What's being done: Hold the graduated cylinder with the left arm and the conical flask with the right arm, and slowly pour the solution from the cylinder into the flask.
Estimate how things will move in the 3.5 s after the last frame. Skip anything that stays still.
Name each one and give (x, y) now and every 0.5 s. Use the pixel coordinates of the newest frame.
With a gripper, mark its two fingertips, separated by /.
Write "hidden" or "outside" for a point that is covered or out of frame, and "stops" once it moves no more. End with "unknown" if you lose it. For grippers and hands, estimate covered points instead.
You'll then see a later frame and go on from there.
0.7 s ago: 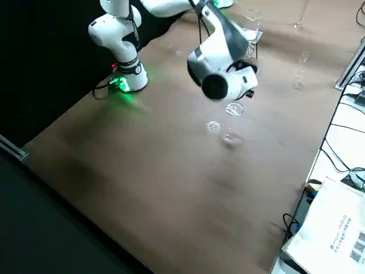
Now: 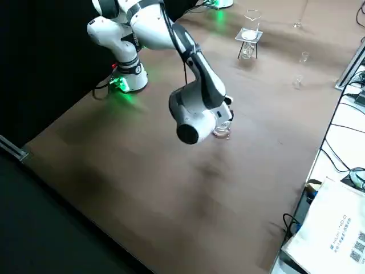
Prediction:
robot's right gripper: (228, 109)/(220, 106) (227, 110)/(219, 108) (231, 114)/(215, 106) (227, 118)/(210, 107) (224, 115)/(208, 100) (231, 99)/(221, 78) (235, 74)/(235, 53) (231, 45)/(239, 27)

